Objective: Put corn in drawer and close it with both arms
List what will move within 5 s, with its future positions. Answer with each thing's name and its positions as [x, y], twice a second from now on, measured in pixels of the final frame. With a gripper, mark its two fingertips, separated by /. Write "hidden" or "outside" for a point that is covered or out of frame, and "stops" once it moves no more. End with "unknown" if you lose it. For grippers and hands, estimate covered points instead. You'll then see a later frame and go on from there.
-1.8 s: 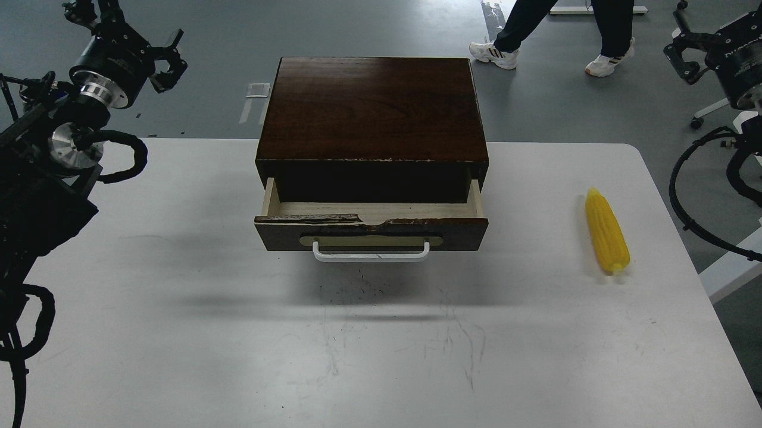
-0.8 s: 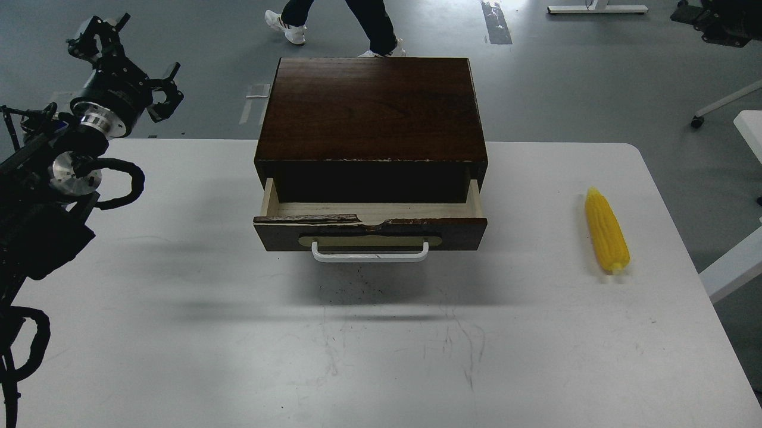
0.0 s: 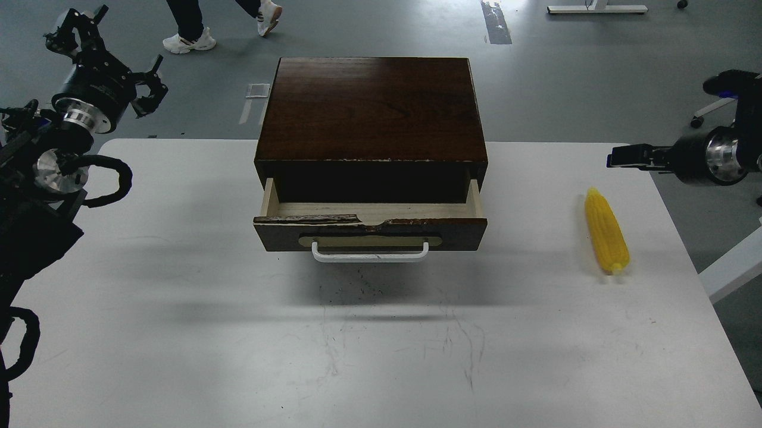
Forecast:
yellow corn cob: [607, 232] [607, 232] [606, 232] [604, 232] [611, 197] [592, 99] [489, 43] [363, 58] [360, 147] [378, 160] [393, 166]
robot's left gripper: [95, 5]/[150, 49] [94, 6]/[149, 49] [101, 12]/[154, 54] [94, 10]/[148, 53] [91, 6]/[146, 49] [76, 1]/[133, 45] outside/[123, 40] outside/[120, 39] outside/[97, 35] outside/[87, 33] outside/[84, 33]
robot's right gripper: [612, 162]/[660, 170] [610, 210]/[652, 218] [595, 222]/[632, 229] [584, 222]/[613, 227] [598, 233]/[606, 235] [598, 94]/[604, 94] outside [372, 78]/[375, 71] [382, 160]/[383, 153] [391, 195]/[393, 159] [383, 190]/[390, 144]

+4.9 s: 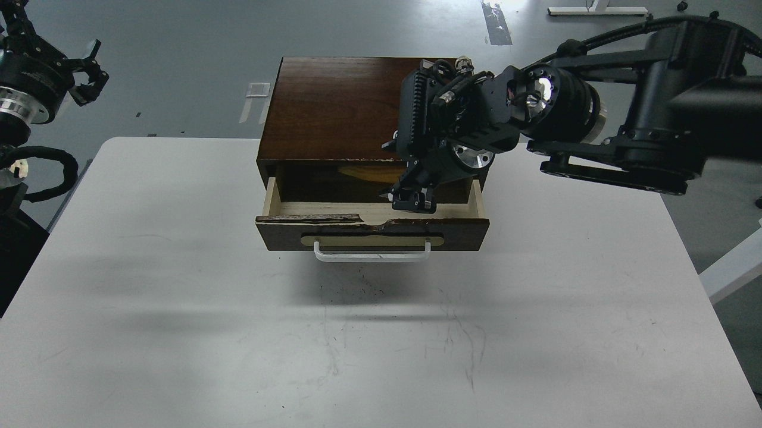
yellow corn cob: [393, 170] hidden [395, 168] [396, 193] [398, 207] [400, 212] [400, 212] [400, 210] [398, 206] [396, 197] hidden
wooden drawer with white handle: [371, 215] [371, 215] [371, 215] [371, 215] [371, 215] [371, 215] [371, 215] [371, 214] [370, 211] [371, 202] [371, 192]
robot's left gripper: outside/[85, 33] outside/[99, 20] outside/[201, 42] [278, 120]/[260, 129] [349, 207]/[344, 202] [359, 272]/[359, 272] [361, 283]/[361, 283] [352, 273]/[352, 273] [347, 266]/[347, 266] [350, 252]/[350, 252] [351, 234]/[351, 234]
robot's right gripper: [388, 195]/[393, 152] [396, 89]/[431, 45] outside outside/[638, 33] outside/[649, 37] [700, 2]/[648, 60] [725, 55]/[669, 104] [731, 65]/[675, 113] [726, 68]/[671, 116] stops

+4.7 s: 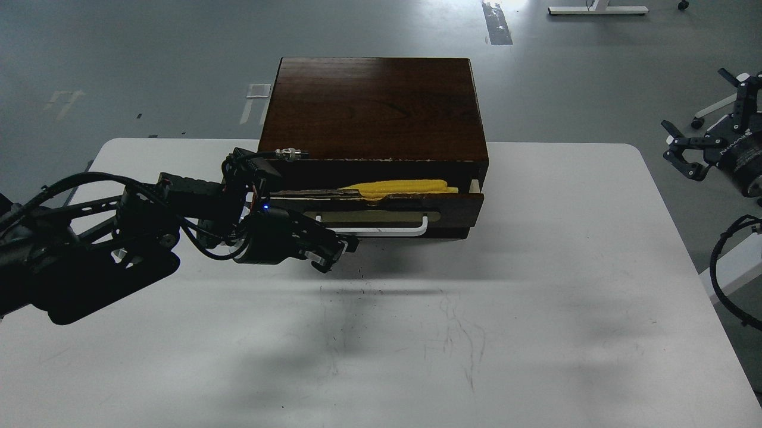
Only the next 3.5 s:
wooden drawer with white handle: [371, 197] [371, 187] [371, 180] stops
robot's left gripper: [351, 247]/[351, 247] [352, 227]/[352, 227] [357, 213]/[357, 213] [358, 209]/[358, 209] [376, 215]/[376, 215] outside/[282, 41] outside/[159, 25] [105, 49]/[163, 82]
robot's right gripper: [724, 72]/[670, 119] [724, 74]/[670, 121] [725, 74]/[671, 121] [728, 73]/[674, 120] [734, 66]/[678, 114] outside/[717, 78] outside outside/[699, 73]

